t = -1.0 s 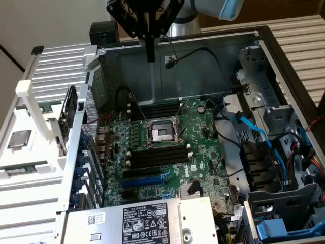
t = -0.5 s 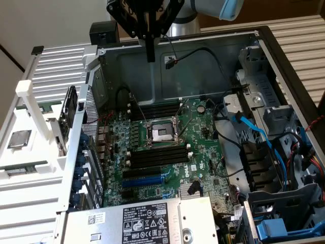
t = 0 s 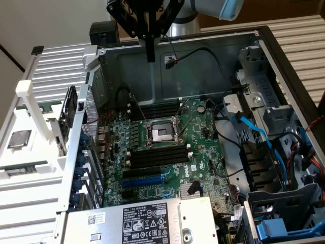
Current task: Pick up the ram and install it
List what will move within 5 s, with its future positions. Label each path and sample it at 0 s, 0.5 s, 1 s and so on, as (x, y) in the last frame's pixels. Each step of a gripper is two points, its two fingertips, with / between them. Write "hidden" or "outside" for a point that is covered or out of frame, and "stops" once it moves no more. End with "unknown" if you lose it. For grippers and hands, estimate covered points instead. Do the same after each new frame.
robot gripper: (149, 62)/(153, 62) (148, 62)/(152, 62) (145, 63)/(149, 63) (132, 64)/(136, 64) (117, 65)/(121, 65) (96, 67)/(100, 67) (76, 69)/(80, 69) (56, 71)/(60, 70) (39, 72)/(43, 71) (21, 73)/(25, 72) outside

